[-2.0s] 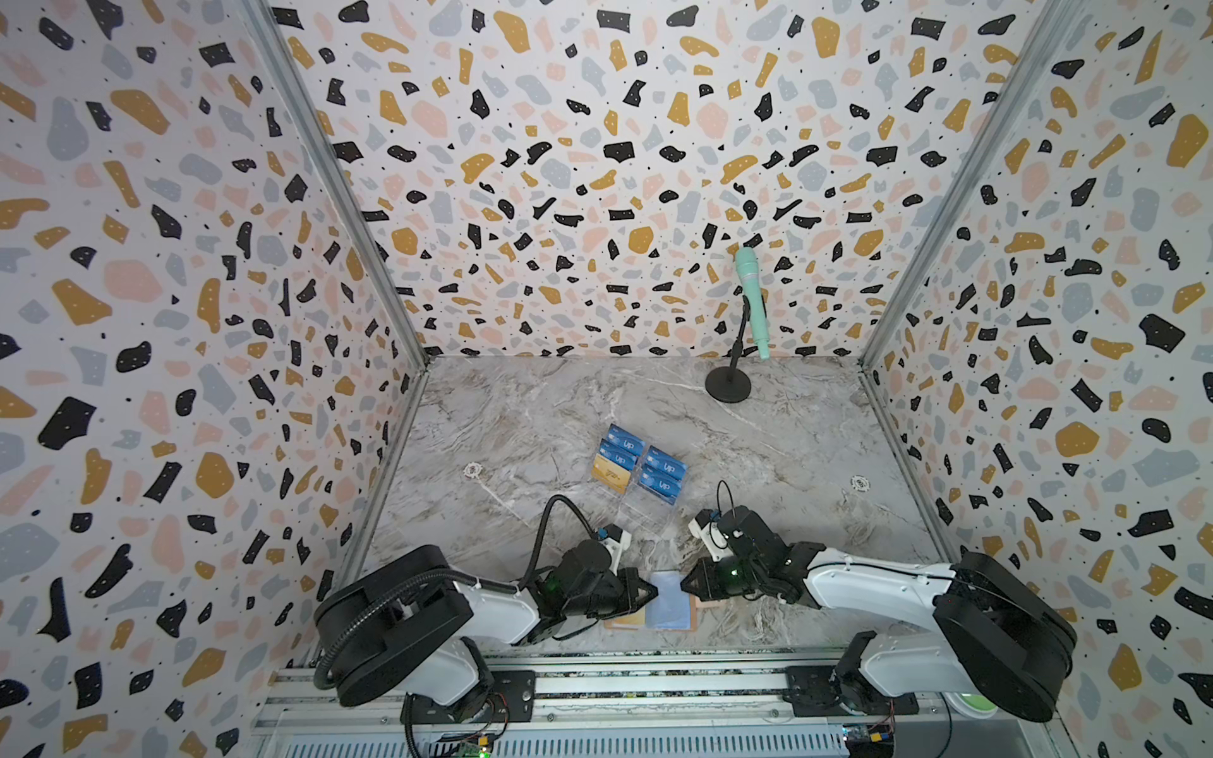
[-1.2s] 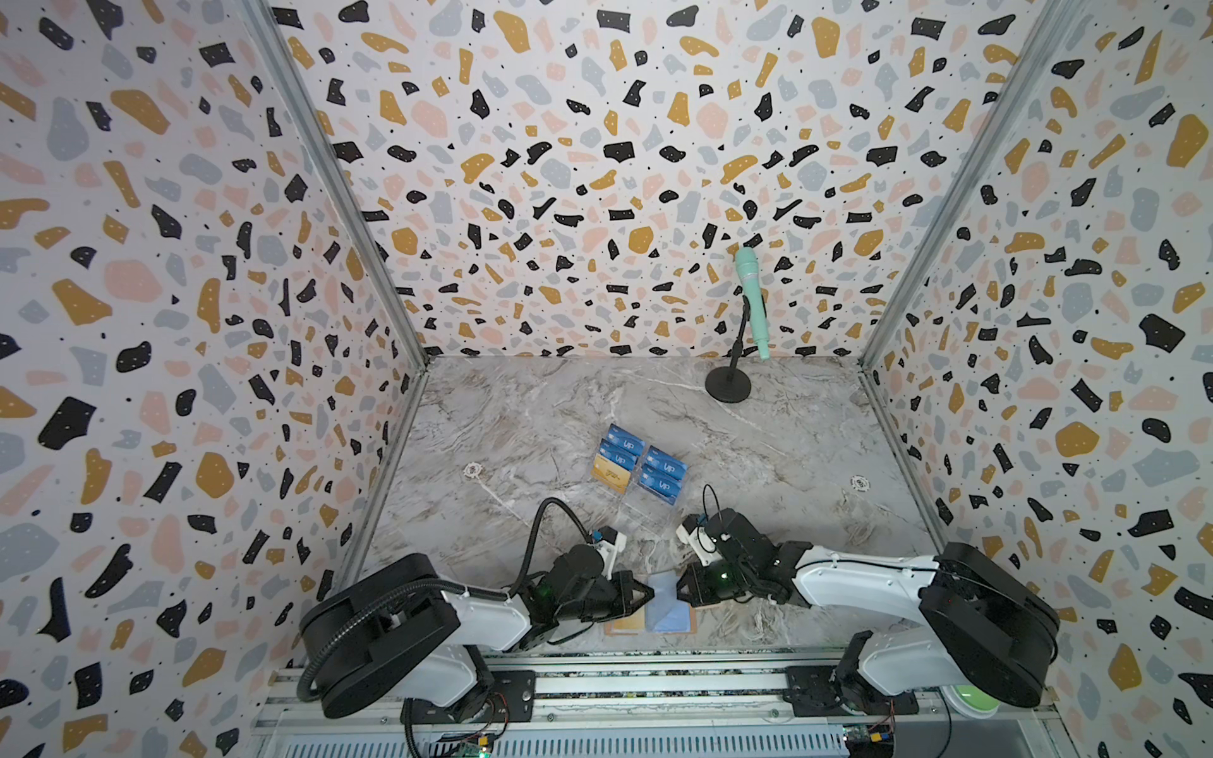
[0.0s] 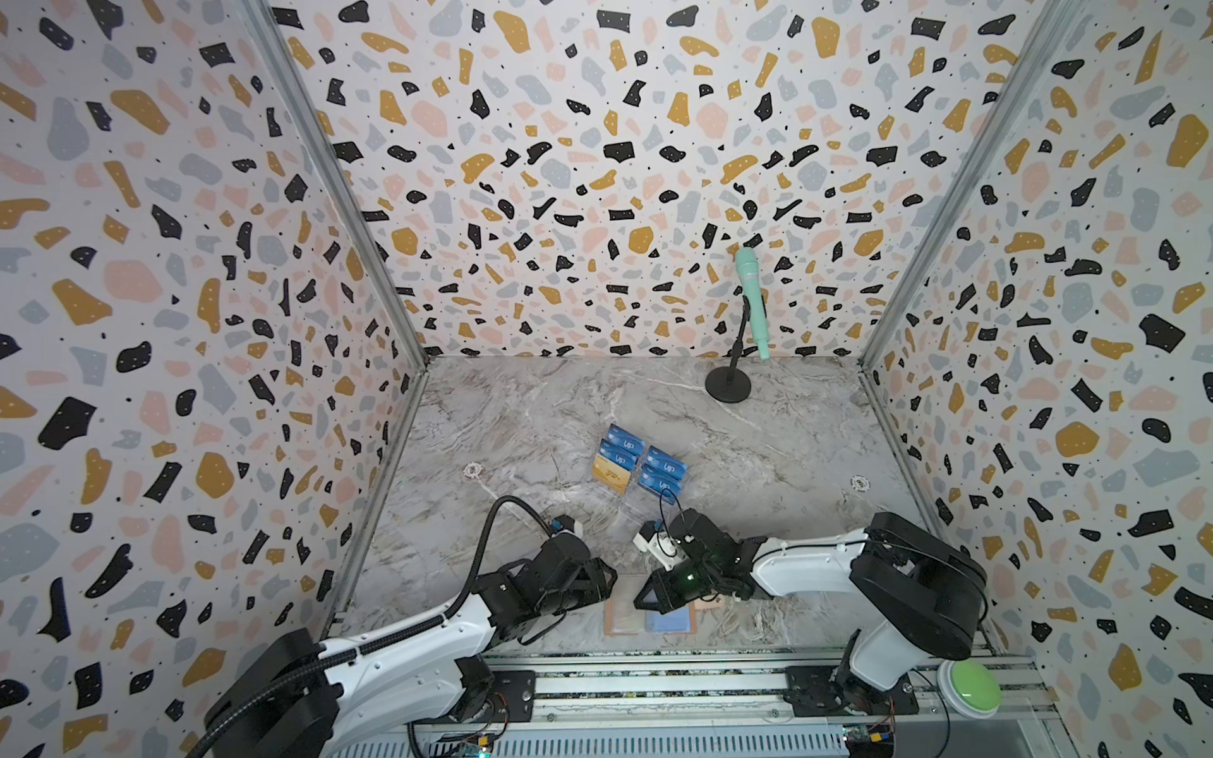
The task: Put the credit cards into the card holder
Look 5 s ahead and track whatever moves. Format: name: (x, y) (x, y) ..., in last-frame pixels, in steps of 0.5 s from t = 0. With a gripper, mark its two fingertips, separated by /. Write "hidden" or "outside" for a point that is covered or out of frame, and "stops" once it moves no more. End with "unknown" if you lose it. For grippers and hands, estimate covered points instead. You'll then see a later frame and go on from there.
yellow credit card: (610, 474) (610, 474) (610, 474) (610, 474) (610, 474) (608, 474) (606, 467) (626, 497) (658, 575) (662, 603) (663, 604)
robot's left gripper: (595, 582)/(615, 575) (585, 569)/(600, 562) (568, 556)/(584, 548) (567, 554)/(583, 547) (565, 558)/(581, 550) (563, 561)/(580, 553) (563, 560)/(580, 552) (572, 551)/(588, 545) (612, 569)/(624, 566) (629, 575)/(629, 575) (623, 585)/(623, 585)
robot's right gripper: (635, 603)/(635, 603) (619, 552)/(619, 551) (604, 469)/(608, 468) (605, 460)/(612, 457) (606, 464)/(610, 462) (605, 469)/(605, 469) (606, 467)/(606, 467) (620, 457)/(620, 457) (669, 597)/(669, 597) stops

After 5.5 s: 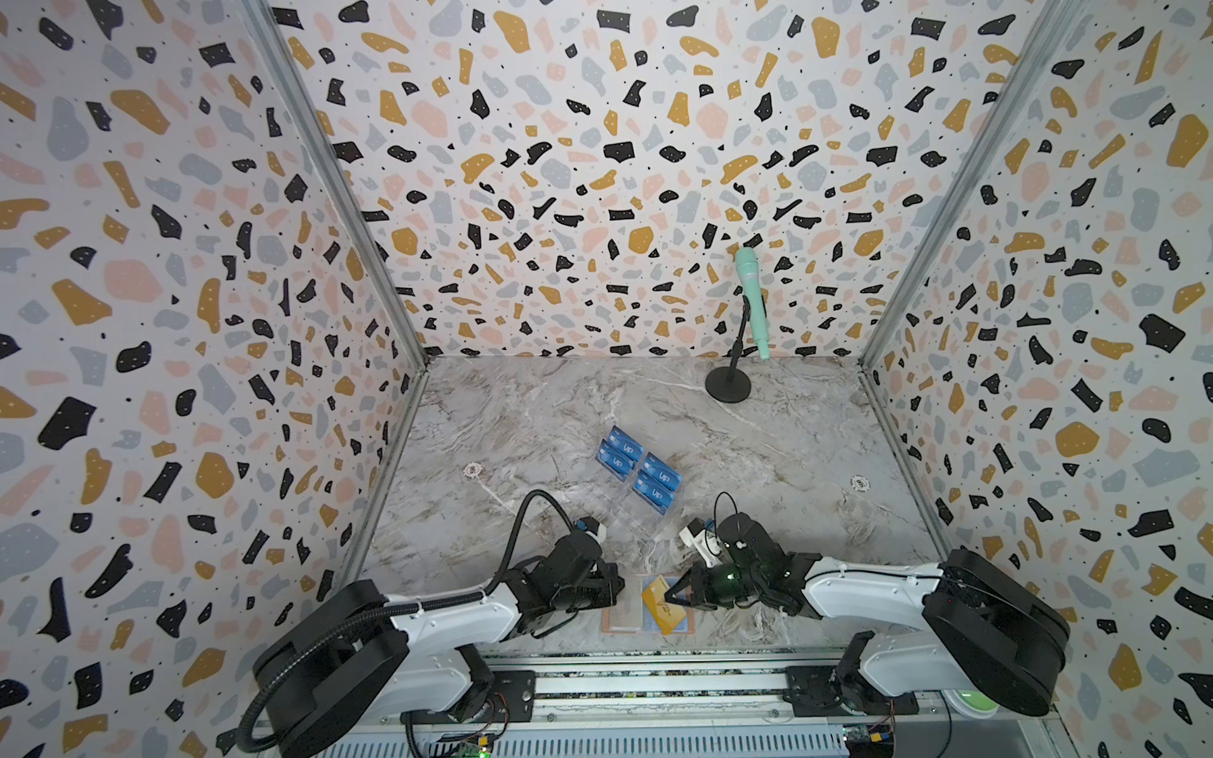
yellow credit card: (663, 605) (657, 602) (652, 598) (649, 598) (648, 599) (646, 601) (646, 599) (643, 597) (637, 595) (631, 601) (622, 606)
robot's left gripper: (623, 585)/(623, 585) (623, 586)/(623, 586) (621, 589)/(621, 589) (619, 599)/(619, 599) (622, 611)/(622, 611) (623, 613)/(623, 613) (622, 613)/(622, 613) (622, 614)/(622, 614) (617, 606)/(623, 606) (584, 597)/(604, 592) (594, 603)/(615, 597)
robot's right gripper: (666, 598)/(666, 598) (662, 595)/(662, 595) (657, 591)/(657, 591) (653, 588)/(653, 589) (653, 593)/(653, 593) (653, 594)/(654, 594) (652, 592)/(652, 592) (648, 590)/(648, 590) (640, 588)/(645, 589) (635, 600)/(644, 599) (624, 609)/(633, 606)

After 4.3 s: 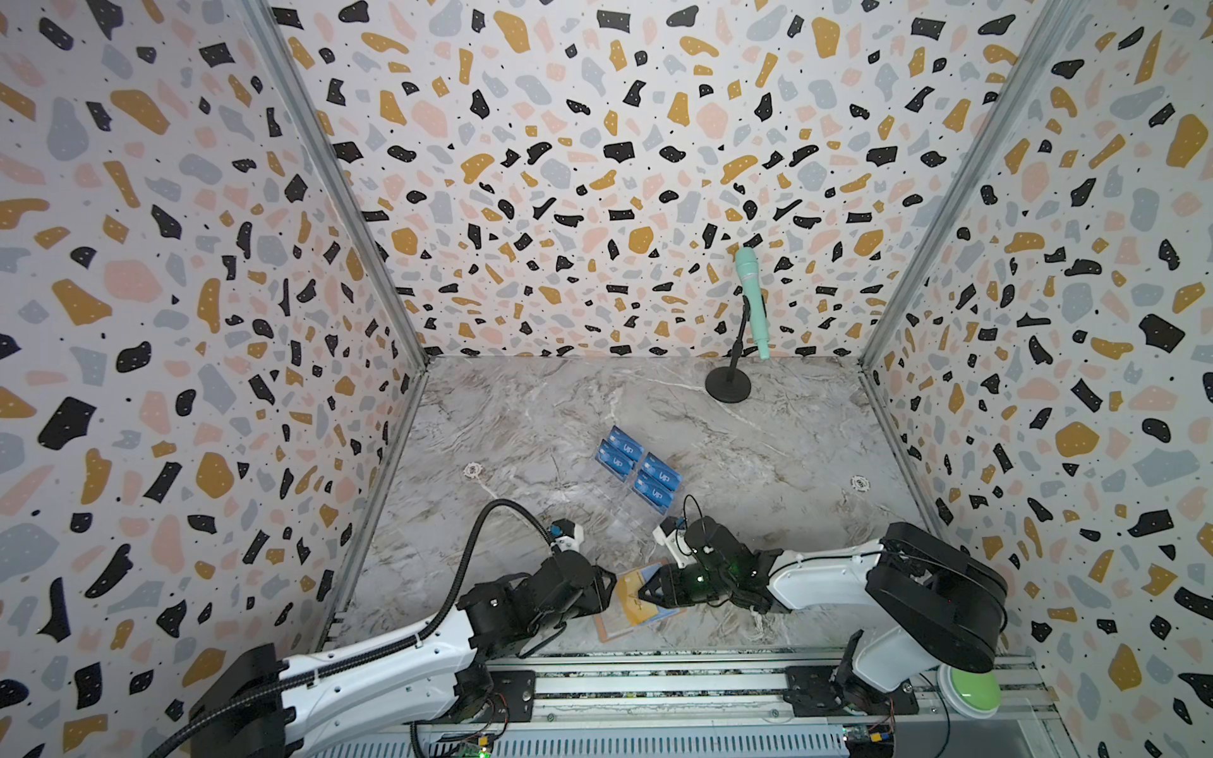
robot's left gripper: (599, 583)/(615, 579) (587, 603)/(608, 596) (595, 602)/(616, 596) (596, 594)/(616, 588) (588, 572)/(611, 569) (634, 581)/(653, 578) (641, 598)/(658, 593) (639, 591)/(655, 585) (646, 590)/(659, 585) stops
robot's right gripper: (639, 594)/(647, 594) (627, 605)/(636, 603) (621, 607)/(630, 605) (623, 602)/(634, 599) (644, 570)/(654, 567) (663, 580)/(666, 579) (673, 591)/(673, 591) stops

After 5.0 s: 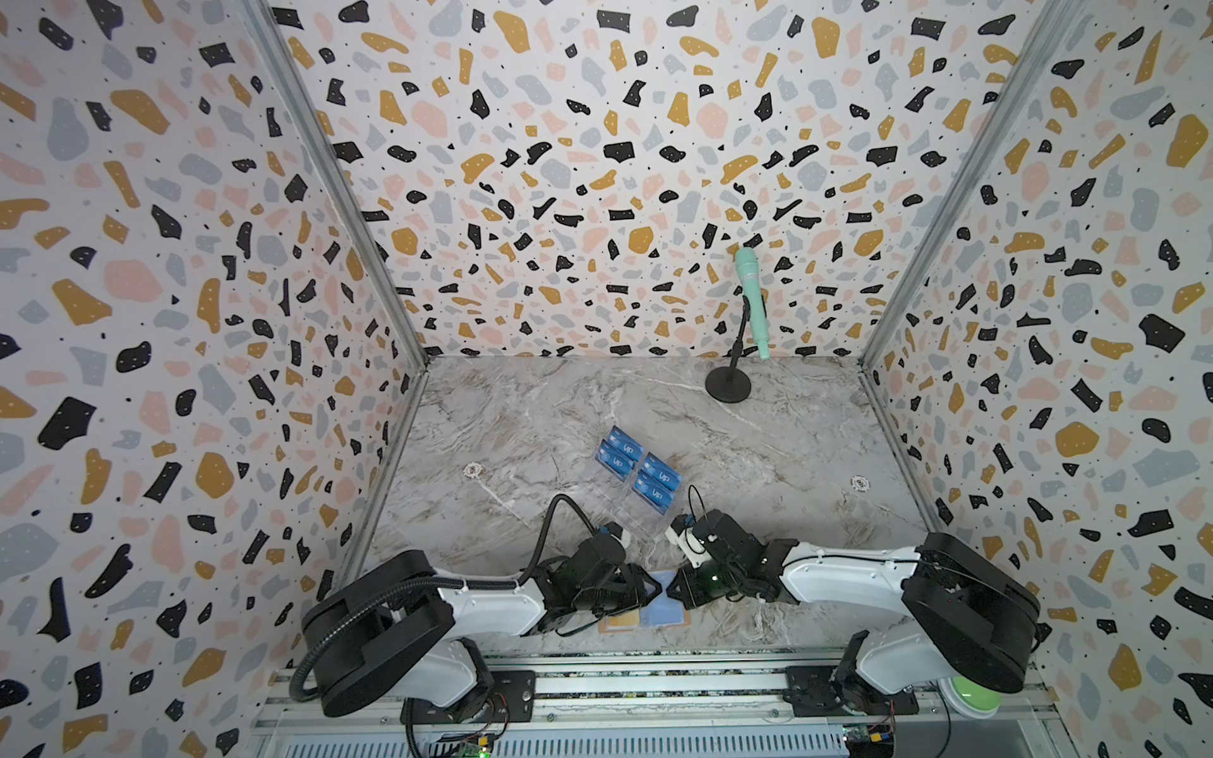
robot's left gripper: (648, 595)/(661, 590) (652, 594)/(665, 589) (655, 594)/(667, 590) (653, 596)/(659, 594) (654, 596)/(654, 596) (653, 593)/(653, 593) (652, 595)/(653, 595) (635, 588)/(651, 582) (591, 582)/(609, 574) (604, 592)/(621, 586) (589, 579)/(607, 572)
robot's right gripper: (667, 591)/(668, 591) (667, 591)/(668, 591) (668, 590)/(668, 590) (675, 590)/(676, 590) (675, 589)/(675, 589) (675, 590)/(675, 590) (666, 589)/(666, 589) (651, 597)/(651, 597) (628, 604)/(628, 604) (629, 586)/(630, 586) (639, 480)/(643, 478)

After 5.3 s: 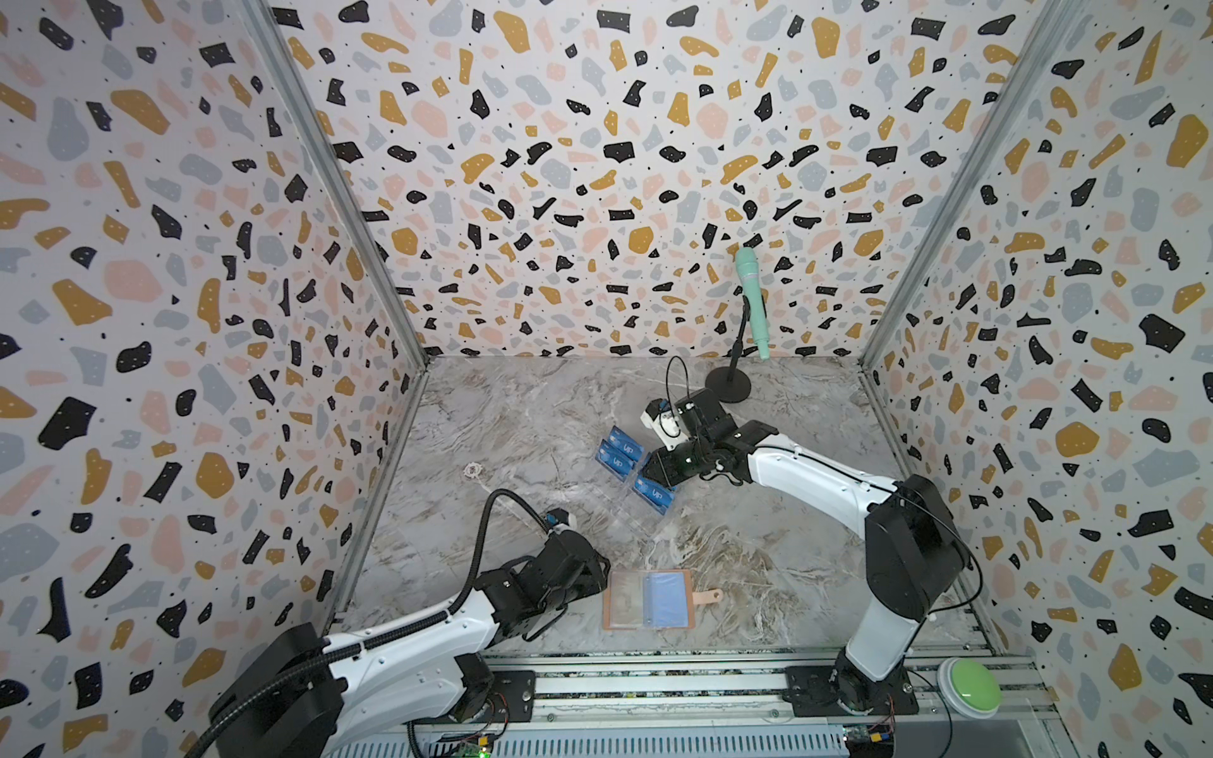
blue credit card: (652, 493) (652, 493) (651, 492) (649, 489) (651, 481) (666, 542) (671, 588) (664, 595) stops
robot's left gripper: (589, 570)/(608, 563) (588, 570)/(607, 564) (587, 571)/(606, 565) (586, 572)/(606, 566) (587, 570)/(607, 564) (608, 562)/(622, 558) (630, 577)/(636, 575) (622, 583)/(628, 581) stops
robot's right gripper: (642, 472)/(647, 470) (648, 482)/(655, 479) (642, 482)/(646, 480) (644, 484)/(645, 483) (641, 470)/(641, 470) (666, 534)/(666, 534) (661, 583)/(661, 583) stops

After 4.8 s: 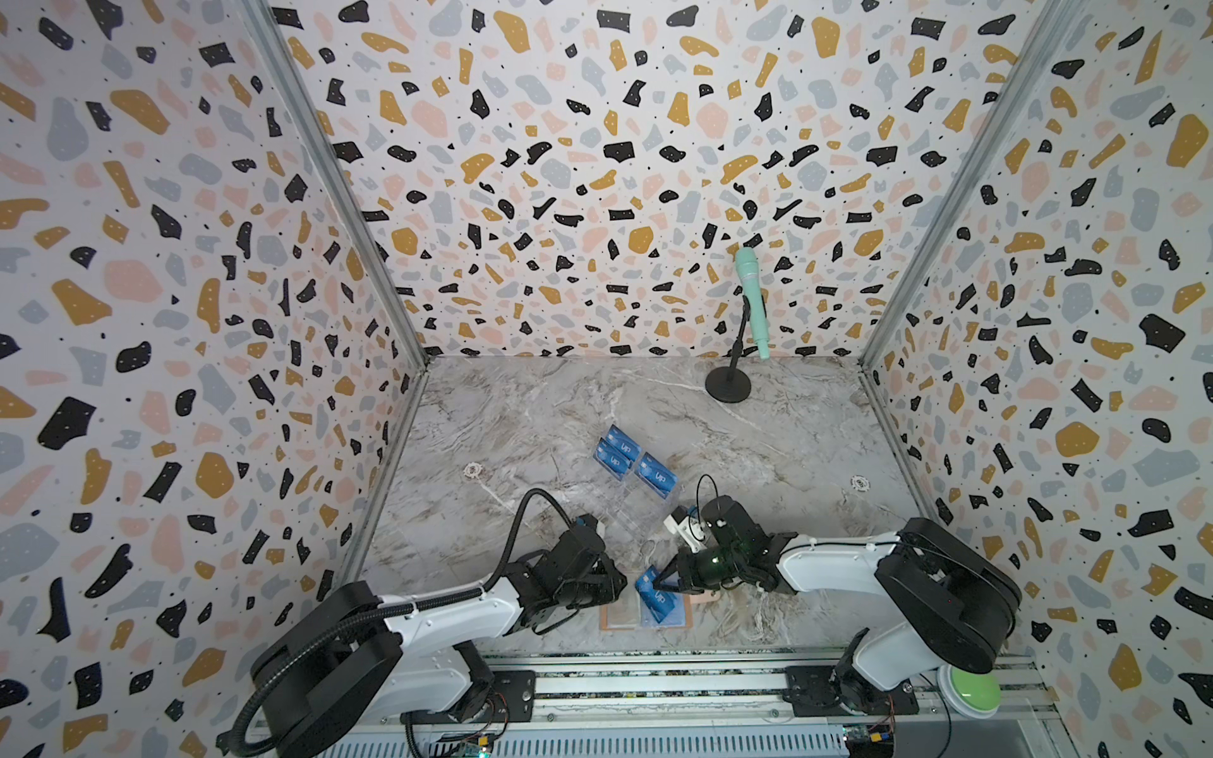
robot's left gripper: (618, 583)/(625, 582) (618, 583)/(625, 581) (618, 583)/(625, 581) (617, 586)/(625, 585) (617, 602)/(617, 602) (617, 606)/(617, 606) (615, 607)/(616, 607) (616, 608)/(616, 608) (614, 609)/(615, 609) (614, 609)/(614, 609) (601, 587)/(615, 584)

